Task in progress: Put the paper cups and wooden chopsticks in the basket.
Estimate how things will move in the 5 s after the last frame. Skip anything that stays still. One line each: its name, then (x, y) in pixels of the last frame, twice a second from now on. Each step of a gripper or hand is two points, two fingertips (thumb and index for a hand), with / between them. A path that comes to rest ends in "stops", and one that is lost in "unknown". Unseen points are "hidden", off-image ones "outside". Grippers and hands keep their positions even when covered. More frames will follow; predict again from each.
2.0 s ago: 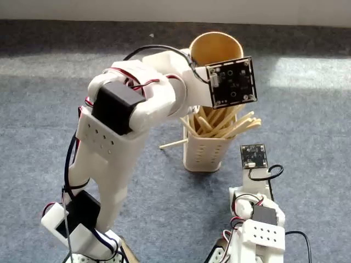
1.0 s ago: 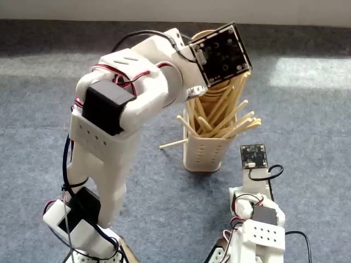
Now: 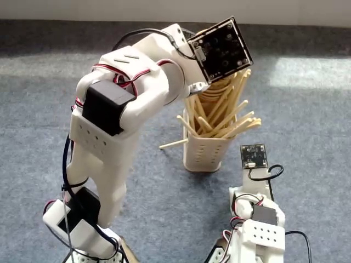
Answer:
brown paper cup: (215, 58) (210, 57) (198, 47) (203, 53) (211, 69) (212, 75) stops
left gripper: (213, 41)/(230, 69) (203, 36)/(218, 64) (163, 12)/(192, 26) (173, 14)/(211, 28) (191, 39)/(232, 63) (167, 10)/(215, 26) (8, 1)/(58, 0) (0, 58)/(29, 60) (0, 136)/(57, 135) (1, 188)/(77, 184) (1, 194)/(80, 191)

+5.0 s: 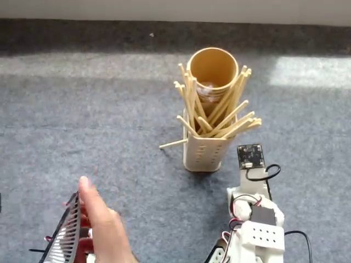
left gripper: (0, 194)/(80, 191) (7, 192)/(82, 193) (13, 184)/(84, 186) (47, 125)/(101, 140) (67, 108)/(121, 127) (99, 110)/(144, 138) (96, 116)/(137, 130) (94, 120)/(134, 128) (99, 126)/(139, 133) (107, 130)/(146, 136) (133, 131)/(167, 158)
human hand: (81, 211)/(84, 178) (81, 249)/(81, 237) outside outside outside outside outside outside outside outside outside

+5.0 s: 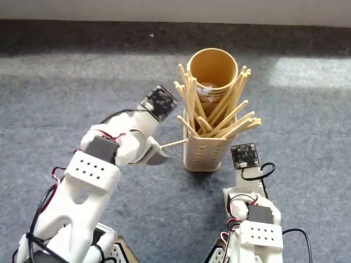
wooden chopstick: (199, 138) (199, 138) (199, 138) hidden (178, 133) (178, 133) (178, 133) (175, 130) (160, 115) (154, 110) (155, 111)
left gripper: (134, 131)/(168, 159) (148, 124)/(172, 161) (157, 118)/(175, 149) (148, 112)/(155, 134) (116, 125)/(120, 141) (86, 108)/(96, 123) (124, 104)/(137, 132) (145, 100)/(159, 130) (129, 88)/(141, 106) (106, 82)/(121, 91) (108, 87)/(127, 84)

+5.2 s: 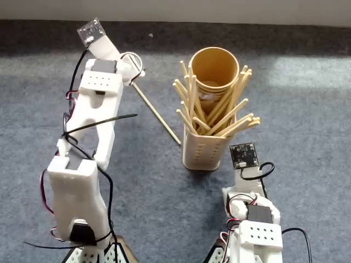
wooden chopstick: (155, 111) (155, 111) (140, 112) (146, 59) (219, 57) (237, 65) (236, 90) (236, 90) hidden (224, 99) (219, 105)
left gripper: (118, 91)/(137, 81) (131, 95)/(140, 90) (124, 87)/(131, 84) (128, 11)/(135, 10) (224, 0)/(232, 0) (246, 1)/(255, 3) (212, 7)/(239, 17) (210, 4)/(236, 18) (257, 39)/(290, 55) (251, 38)/(278, 52) (213, 13)/(229, 19)

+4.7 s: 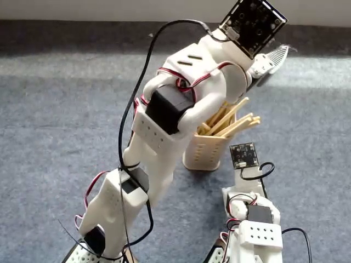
left gripper: (263, 33)/(288, 47) (180, 0)/(190, 0) outside outside outside (83, 171)/(92, 172) (98, 189)/(106, 191) stops
right gripper: (240, 191)/(248, 191) (240, 190)/(248, 190) (268, 190)/(274, 190) (278, 186)/(284, 186) (264, 177)/(270, 177) (250, 168)/(257, 168) (246, 185)/(254, 185) stops

